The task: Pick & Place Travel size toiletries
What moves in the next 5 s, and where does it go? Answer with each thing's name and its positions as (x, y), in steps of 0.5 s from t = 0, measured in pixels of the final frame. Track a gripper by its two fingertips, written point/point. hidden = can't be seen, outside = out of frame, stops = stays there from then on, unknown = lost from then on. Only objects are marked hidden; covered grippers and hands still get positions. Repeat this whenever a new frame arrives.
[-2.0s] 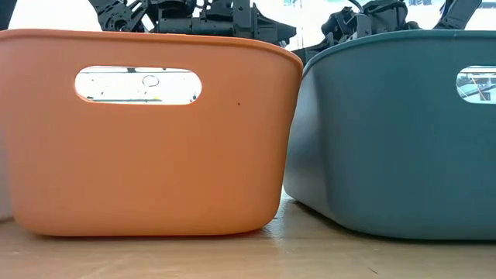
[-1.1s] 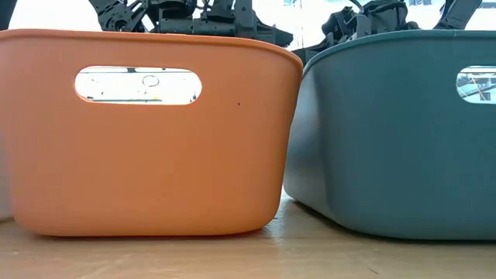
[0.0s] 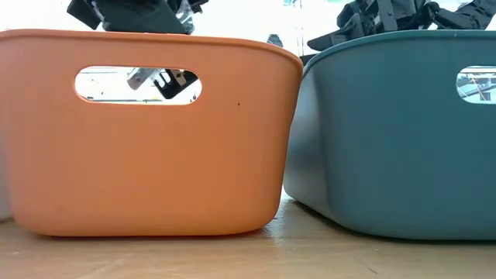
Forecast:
clear plastic toiletry packet: (184, 17) (174, 88) hidden hidden hidden hidden hidden hidden hidden hidden hidden
left gripper: (187, 32)/(190, 26) (201, 39)/(194, 26) (207, 45)/(198, 44) (194, 66)/(189, 78) (213, 87)/(205, 93) (212, 87)/(204, 93) (212, 87)/(204, 93) (212, 87)/(204, 93) (229, 62)/(219, 70) (276, 33)/(275, 46) (284, 29)/(277, 42)
right gripper: (308, 43)/(298, 58) (306, 46)/(299, 60) (297, 57)/(300, 66) (284, 47)/(295, 57) outside outside outside (293, 56)/(302, 68) (282, 50)/(290, 63) (278, 47)/(287, 61) (283, 49)/(290, 62)

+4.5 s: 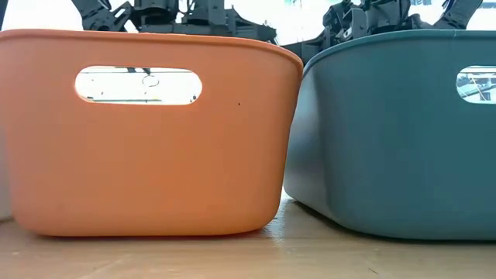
small shiny wrapped toiletry: hidden hidden hidden (225, 41) (192, 95) hidden hidden hidden hidden hidden hidden
left gripper: (276, 33)/(275, 46) (284, 29)/(277, 42) (276, 27)/(272, 40) (238, 23)/(239, 41) (195, 89)/(184, 101) (194, 99)/(174, 104) (155, 32)/(75, 7) (107, 5)/(125, 29) (113, 56)/(120, 71) (119, 68)/(128, 82) (120, 71)/(131, 84)
right gripper: (278, 47)/(287, 61) (283, 49)/(290, 62) (289, 50)/(293, 62) (304, 44)/(300, 59) (314, 46)/(309, 61) (314, 43)/(309, 59) (319, 36)/(314, 53) (346, 21)/(340, 40) (359, 41)/(362, 55) (389, 62)/(393, 76) (401, 65)/(405, 79)

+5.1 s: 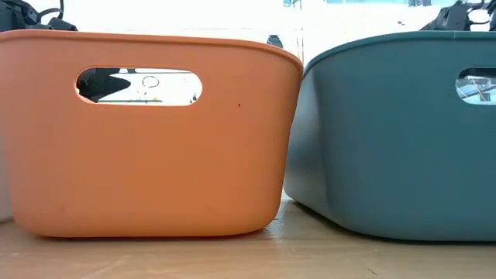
right gripper: (403, 64)/(406, 78) (411, 72)/(414, 86) (411, 67)/(414, 81) stops

